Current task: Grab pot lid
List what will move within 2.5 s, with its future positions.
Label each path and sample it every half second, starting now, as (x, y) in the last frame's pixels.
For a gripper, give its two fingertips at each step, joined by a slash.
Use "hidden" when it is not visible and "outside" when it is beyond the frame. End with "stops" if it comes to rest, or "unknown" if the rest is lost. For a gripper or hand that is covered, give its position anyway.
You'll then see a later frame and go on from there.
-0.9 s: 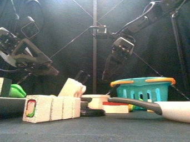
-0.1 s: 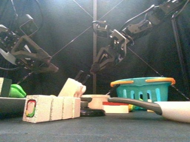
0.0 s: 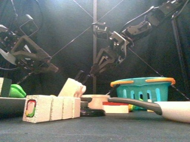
right gripper: (90, 74)/(95, 76) (85, 85)/(90, 89) (82, 97)/(87, 98) (82, 106)/(85, 104) (82, 108)/(85, 106) (82, 108)/(84, 106)

